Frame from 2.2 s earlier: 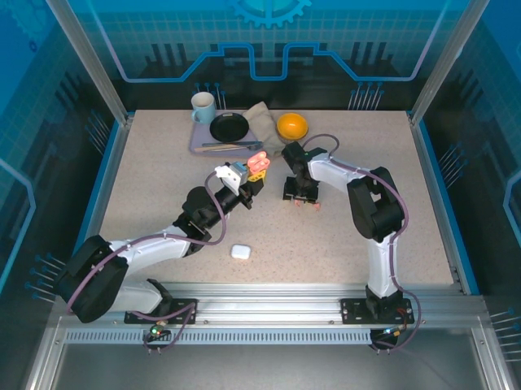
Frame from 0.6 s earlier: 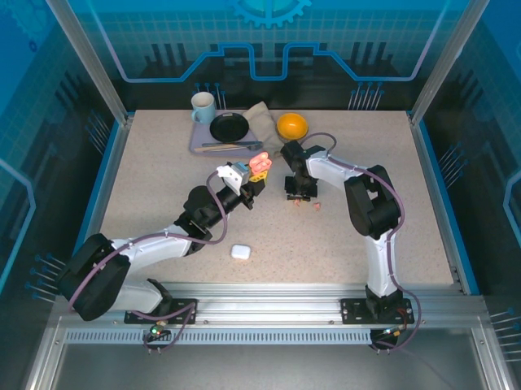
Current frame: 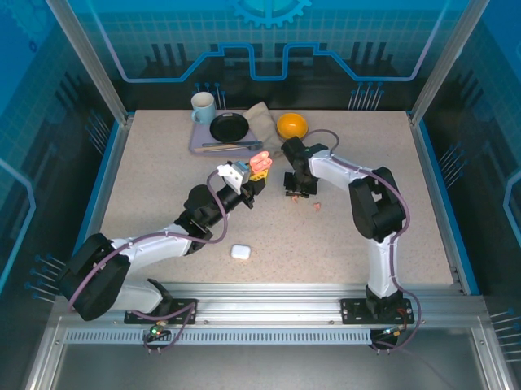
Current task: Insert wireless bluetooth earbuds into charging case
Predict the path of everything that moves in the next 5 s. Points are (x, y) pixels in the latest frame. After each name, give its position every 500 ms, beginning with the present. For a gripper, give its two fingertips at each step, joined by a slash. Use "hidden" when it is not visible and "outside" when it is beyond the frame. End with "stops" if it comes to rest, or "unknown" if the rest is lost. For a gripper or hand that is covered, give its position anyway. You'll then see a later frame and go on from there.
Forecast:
pink earbud charging case: (260, 163) (261, 163) (261, 162) (261, 162) (262, 162) (262, 162) (262, 162) (262, 160) (263, 157) (263, 154) (266, 148)
robot's left gripper: (261, 163)/(265, 165) (261, 162)/(265, 165) (261, 162)/(265, 165) (262, 161)/(266, 164) (262, 161)/(266, 164) (262, 162)/(266, 165) (262, 162)/(266, 165) (263, 160)/(267, 163) (263, 157)/(267, 160) (262, 156)/(266, 159) (268, 148)/(272, 151)
robot's right gripper: (295, 192)/(300, 193) (297, 196)/(303, 197) (298, 199)/(307, 200) (298, 200)/(306, 201) (298, 200)/(306, 201) (299, 200)/(305, 201) (301, 199)/(307, 200) (302, 187)/(308, 188) (309, 169)/(315, 171) (308, 141)/(314, 144) (275, 137)/(281, 139)

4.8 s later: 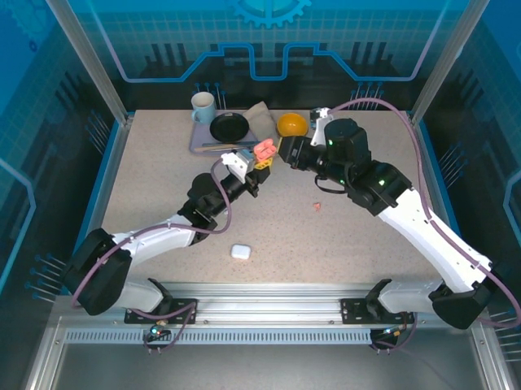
pink earbud charging case: (265, 151) (269, 143) (270, 140) (271, 137) stops
robot's left gripper: (265, 151)/(269, 153) (269, 144)/(274, 147) (271, 143)/(275, 146) (272, 138)/(276, 141) stops
robot's right gripper: (285, 137)/(291, 139) (273, 140)/(279, 141) (277, 133)/(282, 134) (276, 130)/(281, 132) (275, 129)/(280, 131) (275, 131)/(280, 133) (277, 135)/(281, 137) (282, 133)/(286, 135) (280, 130)/(284, 132) (280, 131)/(284, 133) (280, 136)/(283, 138)

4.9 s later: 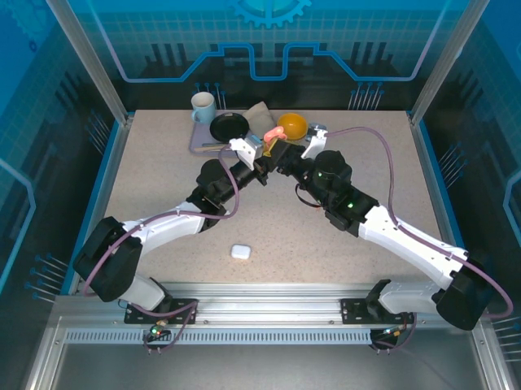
pink earbud charging case: (275, 136) (275, 136) (275, 139) (275, 146) (275, 150) (276, 151) (276, 151) (277, 152) (274, 160) (269, 174) (264, 173)
robot's left gripper: (276, 139)/(280, 142) (275, 139)/(279, 142) (275, 140)/(279, 142) (278, 150)/(282, 153) (279, 153)/(282, 156) (278, 152)/(282, 155) (279, 152)/(282, 155) (278, 152)/(282, 155) (279, 160)/(282, 162) (270, 177)/(273, 178) (265, 178)/(269, 179)
robot's right gripper: (280, 136)/(283, 137) (278, 137)/(282, 139) (276, 136)/(280, 137) (277, 135)/(281, 136) (281, 140)/(285, 142) (281, 142)/(287, 144) (283, 143)/(286, 144) (285, 142)/(287, 143) (287, 147)/(287, 147) (295, 185)/(295, 185) (300, 212)/(300, 212)

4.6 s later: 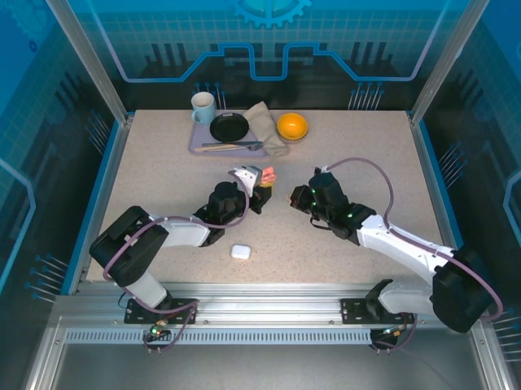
pink earbud charging case: (268, 176) (263, 172) (259, 168) (257, 168) stops
pink wireless earbud: (291, 200) (293, 212) (296, 224) hidden hidden hidden hidden hidden (287, 209) stops
robot's left gripper: (268, 178)/(272, 179) (264, 175)/(268, 177) (260, 170)/(264, 171) (256, 169)/(260, 171) stops
robot's right gripper: (298, 189)/(298, 189) (300, 214)/(300, 214) (295, 208)/(312, 216) (291, 218)/(310, 224) (271, 195)/(288, 201) (283, 216)/(301, 217) (295, 225)/(307, 225) (289, 198)/(299, 198) (285, 202)/(303, 204) (284, 202)/(300, 207) (286, 200)/(298, 205)

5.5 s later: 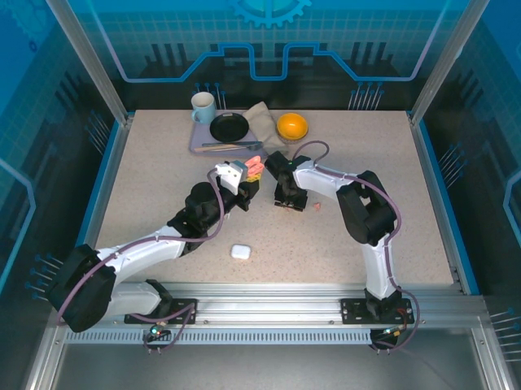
pink earbud charging case: (254, 167) (254, 167) (254, 167) (254, 167) (255, 168) (261, 169) (271, 158) (278, 147) (281, 144) stops
robot's left gripper: (254, 168)/(258, 170) (254, 168)/(258, 170) (254, 168)/(258, 170) (254, 169)/(258, 171) (255, 169)/(259, 171) (261, 171)/(265, 173) (274, 160)/(278, 162) (281, 146)/(284, 149) (283, 146)/(287, 149) stops
robot's right gripper: (287, 201)/(297, 205) (287, 201)/(296, 204) (287, 202)/(294, 204) (290, 203)/(296, 205) (296, 194)/(303, 196) (306, 165)/(313, 168) (296, 134)/(302, 135) (285, 137)/(290, 138) (284, 135)/(290, 136) (283, 137)/(288, 138) (283, 139)/(288, 140)

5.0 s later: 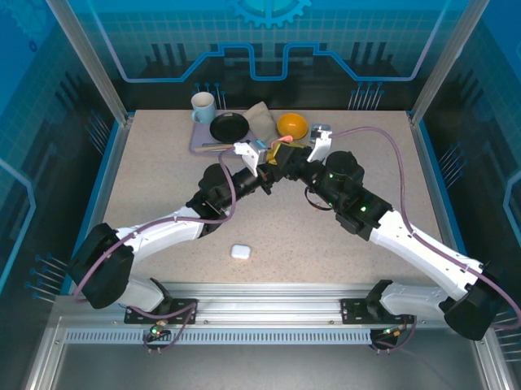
pink earbud charging case: (282, 147) (284, 149) (284, 149) (284, 148) (284, 147) (284, 147) (284, 148) (285, 149) (284, 148) (282, 149) (270, 159)
robot's left gripper: (285, 149)/(288, 151) (286, 150)/(289, 153) (286, 151)/(289, 153) (286, 149)/(290, 152) (286, 149)/(290, 152) (286, 149)/(290, 152) (286, 149)/(290, 152) (286, 150)/(290, 153) (286, 150)/(290, 153) (284, 152)/(288, 155) (271, 161)/(275, 163)
robot's right gripper: (283, 139)/(288, 140) (286, 143)/(290, 144) (287, 145)/(291, 145) (288, 146)/(292, 146) (285, 140)/(288, 140) (287, 139)/(290, 140) (289, 142)/(292, 142) (288, 145)/(291, 146) (284, 145)/(296, 146) (285, 141)/(304, 145) (331, 160)/(350, 172)

